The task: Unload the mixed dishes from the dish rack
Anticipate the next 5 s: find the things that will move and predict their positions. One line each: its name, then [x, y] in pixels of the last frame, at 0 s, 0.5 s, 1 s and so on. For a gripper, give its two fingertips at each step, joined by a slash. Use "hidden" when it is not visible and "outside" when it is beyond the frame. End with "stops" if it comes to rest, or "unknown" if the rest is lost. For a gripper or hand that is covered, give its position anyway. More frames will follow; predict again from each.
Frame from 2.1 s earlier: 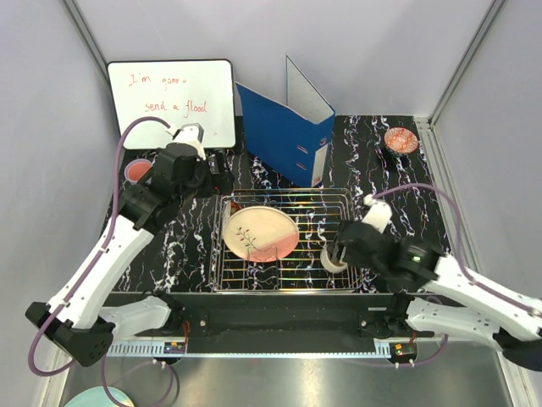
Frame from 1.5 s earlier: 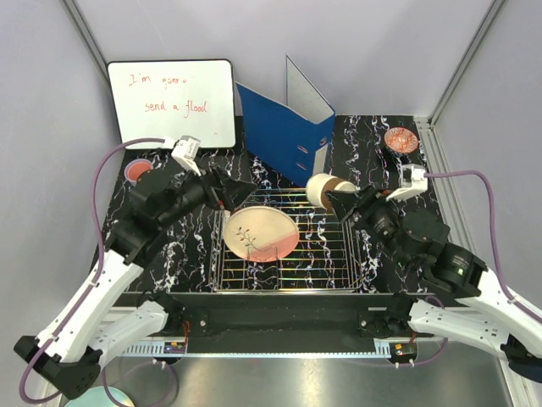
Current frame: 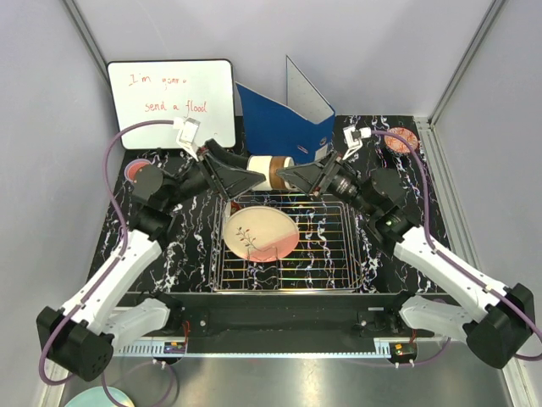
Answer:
cream and brown cup: [271, 173] [259, 176] hidden hidden [141, 221] [142, 226] [141, 226] [141, 226] hidden hidden hidden
wire dish rack: [286, 241] [286, 241] [286, 241] [286, 241] [286, 241] [286, 241] [286, 241] [286, 241] [285, 241] [277, 243] [275, 244]
robot's left gripper: [262, 165]/[265, 175] [267, 181]/[268, 182] [170, 183]/[173, 182] [141, 201]/[144, 199] [148, 217]/[150, 215] [140, 227]/[155, 214] [128, 215]/[146, 195] [161, 207]/[182, 191] [189, 210]/[212, 201] [195, 212]/[219, 205] [197, 216]/[220, 209]
robot's right gripper: [278, 171]/[283, 169] [276, 176]/[283, 174] [307, 173]/[331, 178] [317, 183]/[342, 186] [321, 190]/[346, 193] [320, 191]/[345, 193] [316, 193]/[341, 195] [303, 209]/[319, 204] [290, 222]/[301, 213] [283, 221]/[286, 219] [283, 221]/[283, 221]

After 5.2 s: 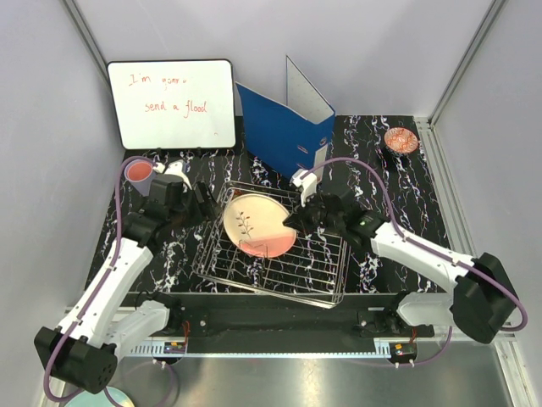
cream and pink plate: [260, 226] [265, 211] [268, 194] [278, 178] [275, 169] [265, 168] [257, 179] [248, 185] [242, 178] [244, 177] [247, 185]
robot's left gripper: [197, 216]/[221, 209] [200, 216]/[223, 210] [200, 208]/[223, 202] [210, 178]/[228, 177] [231, 182]/[243, 186] [239, 176]/[248, 178] [245, 174]/[245, 174] [228, 182]/[230, 181] [225, 172]/[226, 171] [226, 173]/[228, 172] [230, 181]/[232, 180]
robot's right gripper: [287, 220]/[287, 220] [294, 218]/[295, 218] [302, 196]/[303, 196] [310, 188]/[310, 188] [310, 180]/[310, 180] [296, 183]/[297, 183] [293, 181]/[302, 186] [333, 183]/[354, 192] [349, 230]/[368, 238] [345, 246]/[364, 254] [350, 251]/[350, 251]

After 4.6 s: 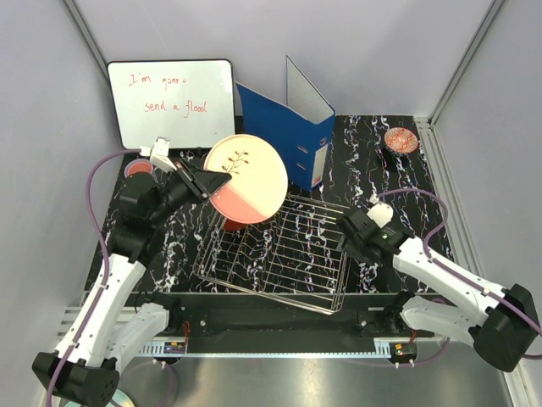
cream and pink plate: [246, 179] [248, 188] [241, 192] [222, 179] [203, 166] [205, 167] [213, 171] [219, 170] [220, 171] [220, 175] [221, 185]
red bowl with white interior: [236, 215] hidden [281, 180] stops
wire dish rack: [277, 248] [284, 239] [305, 224] stops
robot's left gripper: [227, 175]/[229, 174] [230, 183]/[232, 182] [223, 187]/[225, 186] [210, 182]/[213, 181] [186, 165]/[189, 163] [194, 162]/[197, 160] [200, 169]/[203, 167] [207, 170]/[209, 167] [206, 173]/[208, 171] [203, 186]/[208, 180] [202, 202]/[210, 192]
robot's right gripper: [343, 246]/[361, 254] [355, 249]/[355, 249] [371, 248]/[371, 248] [357, 235]/[380, 250] [357, 208]/[381, 222] [357, 203]/[381, 215] [355, 200]/[379, 211] [355, 202]/[378, 213] [354, 207]/[377, 218] [354, 210]/[377, 221] [354, 212]/[376, 223]

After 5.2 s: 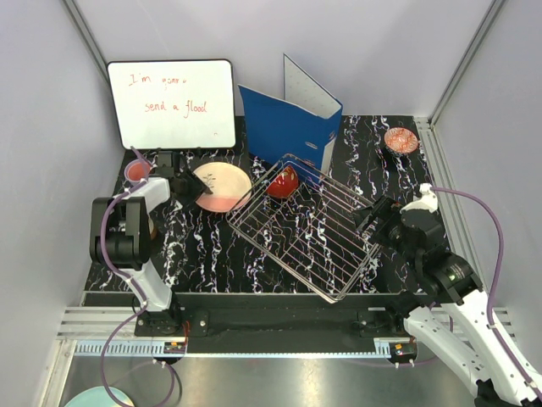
red bowl with white interior: [282, 182] [282, 182] [282, 182] [282, 182] [282, 182] [282, 182] [290, 183] [292, 183] stops
wire dish rack: [307, 227] [307, 227] [307, 227] [307, 227] [307, 227] [307, 227] [313, 228] [315, 229] stops
robot's left gripper: [202, 204]/[210, 194] [200, 212]/[212, 201] [194, 203]/[209, 191] [223, 149]/[241, 145] [257, 169]/[271, 176] [265, 178]/[278, 186] [274, 177]/[286, 186] [261, 170]/[275, 180] [272, 170]/[284, 180] [283, 187]/[294, 196] [292, 193]/[292, 193]
robot's right gripper: [353, 212]/[376, 224] [351, 214]/[372, 225] [347, 213]/[368, 224] [341, 212]/[364, 222] [338, 213]/[360, 222] [338, 213]/[360, 222] [337, 215]/[359, 224] [337, 216]/[359, 225] [335, 217]/[357, 226] stops

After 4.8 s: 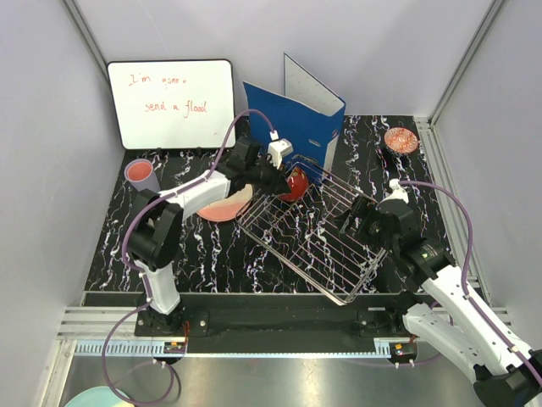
red bowl with white interior: [292, 184] [290, 186] [275, 173] [273, 174] [293, 209] [306, 232] [311, 236] [313, 234] [328, 213] [361, 180] [399, 153]
wire dish rack: [315, 229] [317, 231] [304, 232] stops
robot's left gripper: [289, 189]/[290, 190] [288, 195]/[288, 195] [274, 166]/[275, 167] [285, 199]/[285, 200] [293, 236]/[293, 236] [297, 258]/[297, 259] [300, 261]/[300, 261] [306, 257]/[306, 258] [297, 206]/[304, 240] [218, 159]/[254, 171] [208, 187]/[240, 194]
robot's right gripper: [335, 220]/[357, 229] [335, 220]/[357, 229] [334, 218]/[356, 228] [332, 192]/[356, 201] [324, 188]/[350, 193] [324, 200]/[348, 202] [323, 223]/[345, 222] [327, 238]/[328, 238] [340, 229]/[340, 229] [387, 175]/[387, 175] [409, 171]/[409, 171]

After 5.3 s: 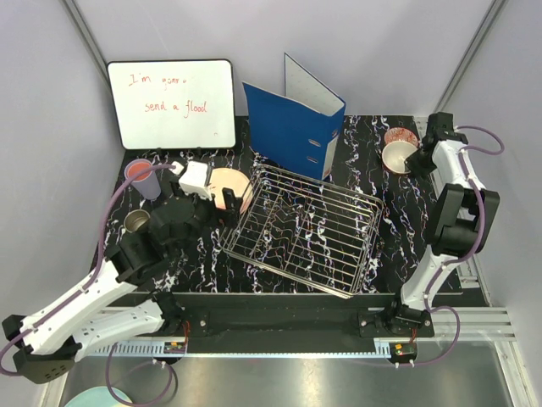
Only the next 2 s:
red bowl with white interior: [400, 158] [396, 174] [407, 170] stops
robot's left gripper: [209, 191]/[241, 198] [215, 194]/[247, 202] [219, 196]/[250, 203] stops
robot's right gripper: [409, 175]/[409, 175] [405, 190]/[405, 190] [414, 186]/[414, 186] [409, 176]/[415, 186] [394, 118]/[406, 133]

